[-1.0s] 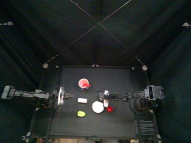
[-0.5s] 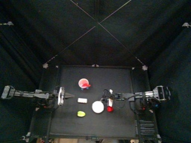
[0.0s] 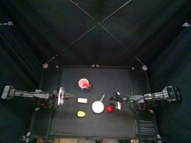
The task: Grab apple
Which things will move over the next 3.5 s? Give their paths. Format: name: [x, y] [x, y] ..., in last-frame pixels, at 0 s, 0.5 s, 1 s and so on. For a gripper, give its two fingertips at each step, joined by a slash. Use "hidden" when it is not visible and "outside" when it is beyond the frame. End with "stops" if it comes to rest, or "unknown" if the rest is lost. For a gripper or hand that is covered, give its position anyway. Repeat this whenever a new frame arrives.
robot's right gripper: [107, 104]/[107, 99] [112, 113]/[111, 106] [111, 113]/[110, 106] [111, 112]/[110, 106] [109, 111]/[108, 105] stops

